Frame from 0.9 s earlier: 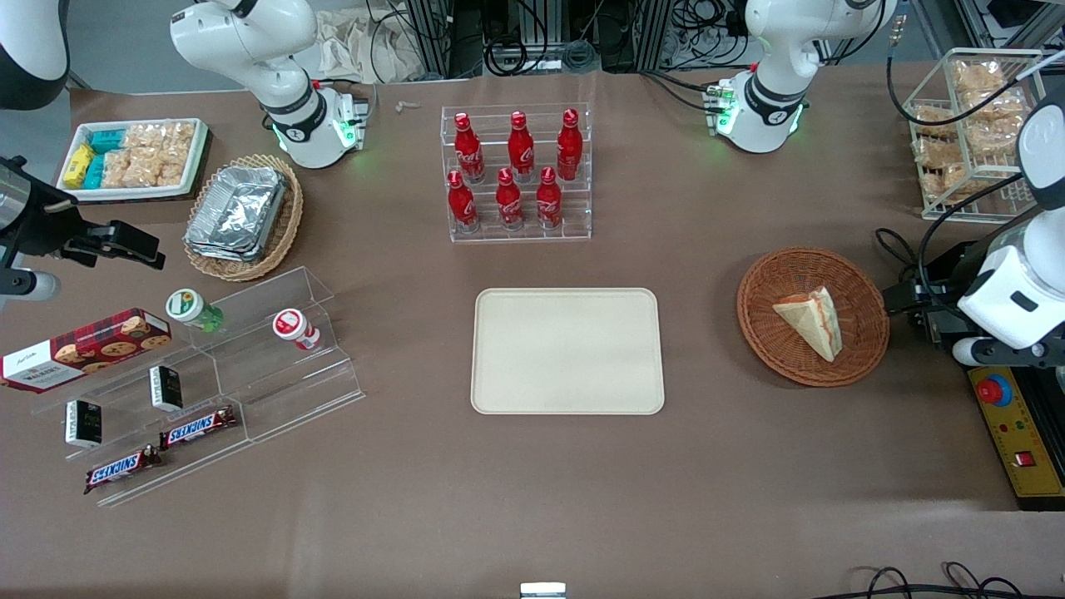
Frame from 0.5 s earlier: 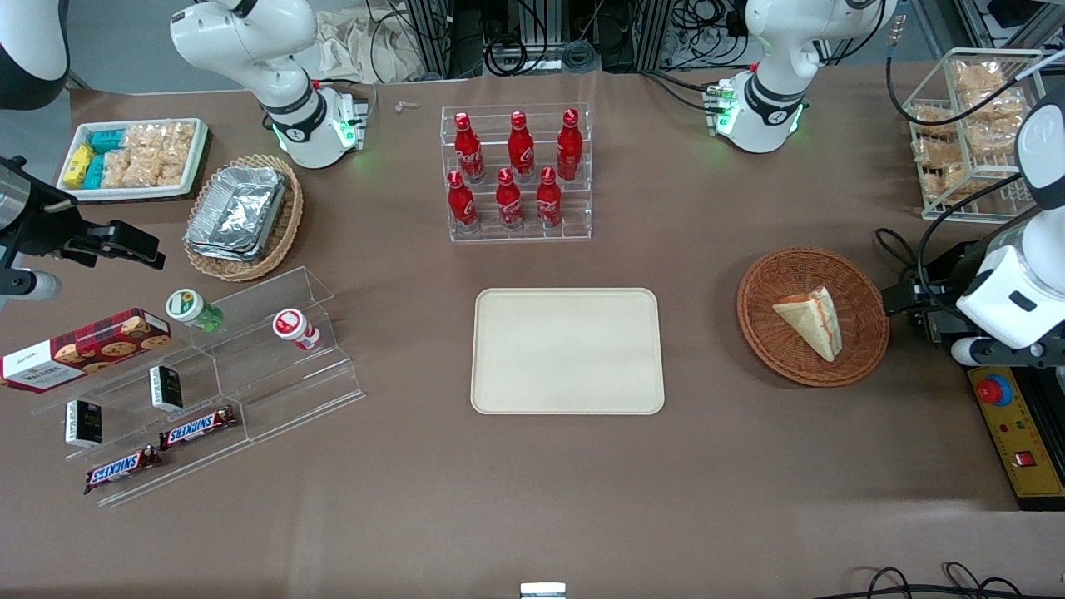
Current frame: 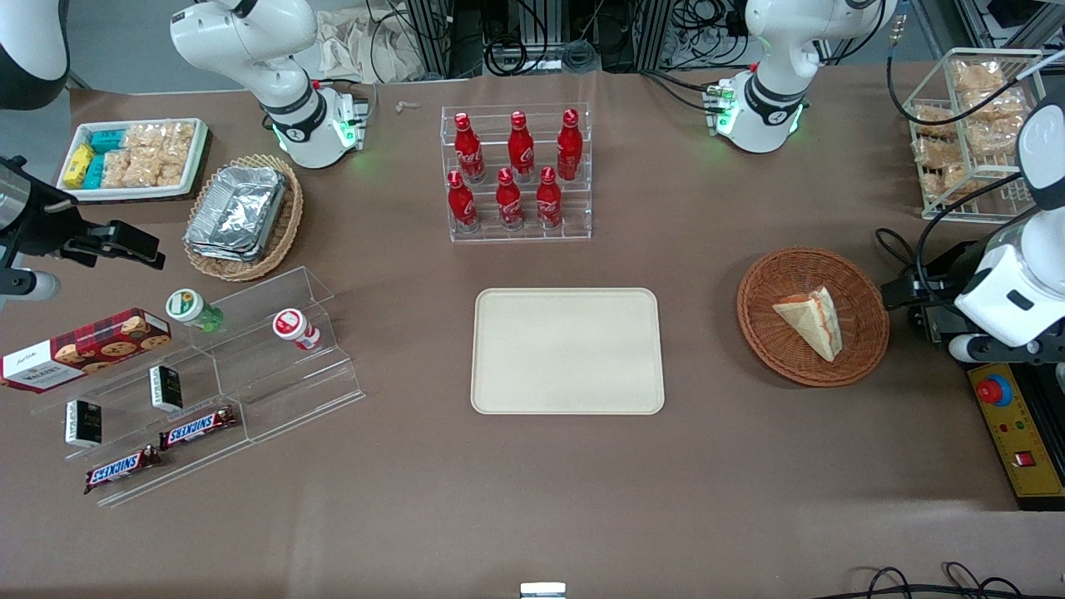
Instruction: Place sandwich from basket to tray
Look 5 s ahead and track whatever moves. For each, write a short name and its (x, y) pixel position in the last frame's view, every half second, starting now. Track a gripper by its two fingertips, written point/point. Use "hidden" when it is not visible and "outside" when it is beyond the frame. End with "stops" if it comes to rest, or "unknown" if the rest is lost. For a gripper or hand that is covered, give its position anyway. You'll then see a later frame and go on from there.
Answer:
triangular sandwich: (810, 321) (810, 321) (810, 321) (810, 321) (810, 321) (810, 321) (810, 321) (814, 322) (845, 319) (855, 321) (762, 319)
gripper: (888, 305)/(956, 304) (883, 284)/(949, 281) (851, 276)/(909, 272) (833, 285)/(885, 278) (816, 303)/(861, 289) (802, 316)/(841, 294) (798, 316)/(833, 294) (806, 311)/(818, 303) (840, 304)/(847, 299) (858, 307)/(866, 302) (763, 302)/(773, 299)

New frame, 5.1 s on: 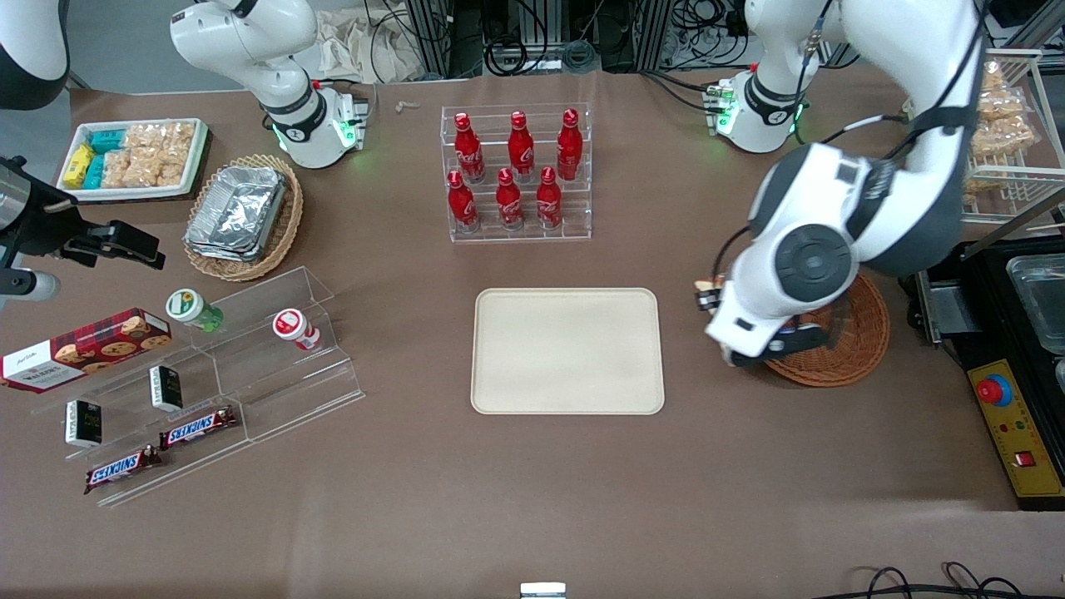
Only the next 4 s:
triangular sandwich: (726, 318) hidden hidden hidden hidden hidden (631, 358) stops
gripper: (731, 299)/(740, 297) (662, 312)/(670, 310) (634, 323)/(642, 322) (636, 336)/(645, 336) (627, 342)/(665, 341) (701, 349)/(754, 347) (803, 338)/(861, 327) (826, 330)/(887, 317) (870, 316)/(936, 310)

